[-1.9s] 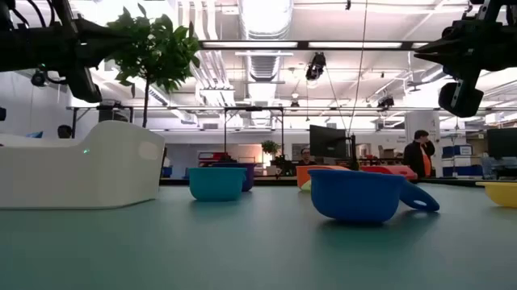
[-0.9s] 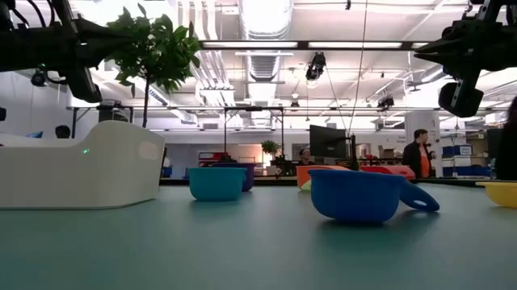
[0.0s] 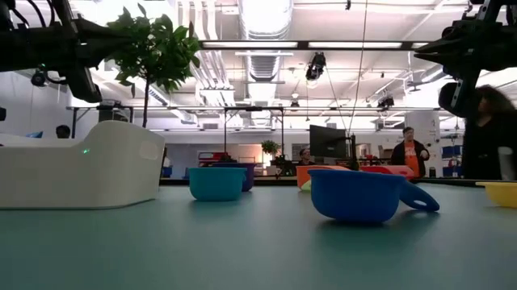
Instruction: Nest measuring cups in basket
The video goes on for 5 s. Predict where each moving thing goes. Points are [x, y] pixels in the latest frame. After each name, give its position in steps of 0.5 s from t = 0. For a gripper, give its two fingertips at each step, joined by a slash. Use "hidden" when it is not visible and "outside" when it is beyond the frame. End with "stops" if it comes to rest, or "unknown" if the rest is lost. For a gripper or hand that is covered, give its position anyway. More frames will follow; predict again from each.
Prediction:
robot's left gripper: [132, 40]/[132, 40] [132, 40]/[132, 40] [132, 40]/[132, 40] [132, 40]/[132, 40] [132, 40]/[132, 40] [132, 41]/[132, 41] [134, 55]/[134, 55] [131, 27]/[131, 27] [137, 7]/[137, 7] outside [206, 30]/[206, 30]
robot's right gripper: [419, 69]/[419, 69] [419, 69]/[419, 69] [419, 69]/[419, 69] [419, 69]/[419, 69] [453, 33]/[453, 33] [471, 71]/[471, 71] [440, 104]/[440, 104] [428, 106]/[428, 106] [384, 56]/[384, 56] [345, 16]/[345, 16] outside

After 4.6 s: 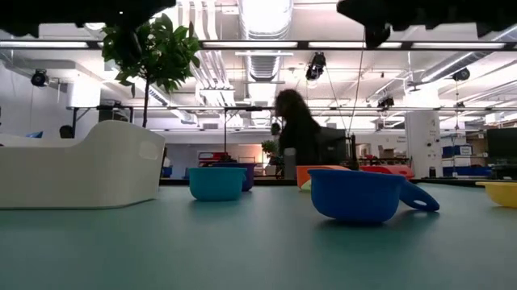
purple measuring cup: [234, 176] [234, 176] [234, 176] [234, 176] [234, 176] [234, 176] [234, 176] [234, 176] [234, 176] [236, 176] [247, 132]
robot's left gripper: [178, 2]/[178, 2] [209, 42]/[209, 42] [218, 98]/[218, 98] [241, 135]/[241, 135] [244, 140]/[248, 140] [241, 142]/[252, 138] [243, 147]/[254, 146] [246, 167]/[257, 168] [249, 172]/[253, 173] [251, 172]/[251, 172] [254, 127]/[254, 127]
robot's right gripper: [340, 4]/[340, 4] outside outside outside outside outside outside stops

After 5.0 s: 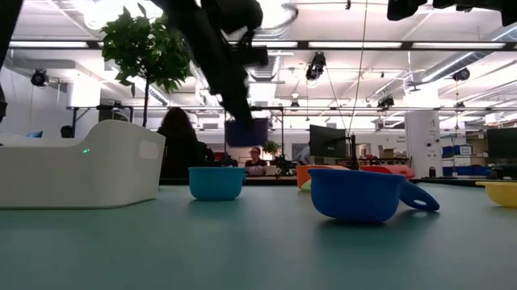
purple measuring cup: [247, 132] [224, 82] [159, 74] [103, 56] [84, 27] [61, 8] [100, 32] [145, 85] [152, 117] [153, 144] [156, 149]
robot's left gripper: [254, 127]/[254, 127] [211, 79]/[211, 79] [145, 62]/[145, 62] [34, 49]/[34, 49] [42, 7]/[42, 7] outside [23, 16]/[23, 16] [80, 86]/[80, 86] [86, 114]/[86, 114] [88, 140]/[88, 140] [96, 140]/[90, 141]

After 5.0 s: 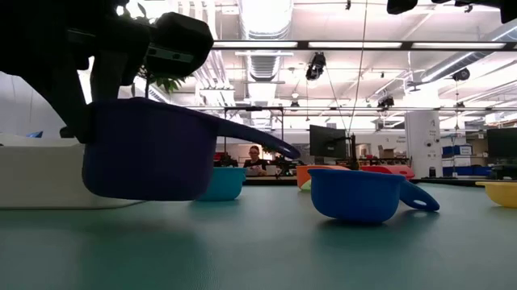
purple measuring cup: [156, 149] [150, 159] [144, 169] [137, 179] stops
orange measuring cup: [317, 177] [317, 177] [317, 177] [317, 177] [317, 177] [317, 177] [317, 177] [317, 177] [316, 177] [313, 169] [306, 96]
robot's left gripper: [96, 140]/[90, 141] [93, 141]/[82, 141] [109, 120]/[68, 118] [211, 35]/[195, 36] [289, 99]/[285, 100] [316, 123]/[308, 128] [318, 151]/[315, 155] [313, 161]/[310, 165] [311, 172]/[309, 175] [308, 169]/[308, 169] [305, 89]/[305, 89]

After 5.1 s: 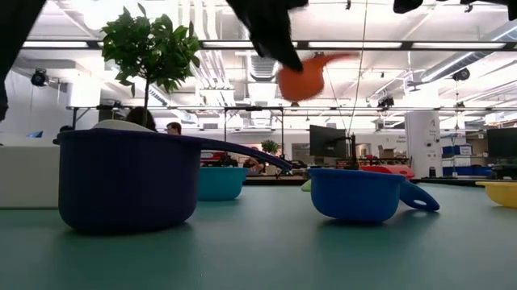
orange measuring cup: [305, 78] [255, 31] [214, 30] [175, 40] [148, 52] [142, 68] [135, 84] [135, 90] [139, 116] [139, 155] [139, 164]
robot's left gripper: [301, 68]/[301, 68] outside outside [165, 5]/[165, 5] [161, 31]/[161, 31] [156, 45]/[156, 45] [150, 62]/[151, 60] [151, 73]/[154, 70] [157, 71]/[161, 68] [153, 67]/[165, 52] [207, 31]/[207, 30]

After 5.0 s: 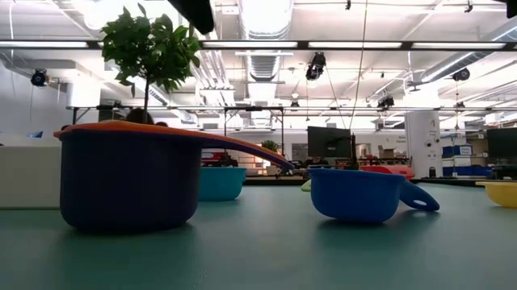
robot's left gripper: [207, 31]/[207, 30] [254, 69]/[254, 69] [261, 129]/[261, 129] [260, 144]/[260, 144] [261, 148]/[261, 148] [250, 160]/[250, 160] [245, 129]/[245, 129] outside outside outside [152, 18]/[152, 18]
robot's right gripper: outside outside outside outside outside outside outside outside outside outside [304, 43]/[304, 43]

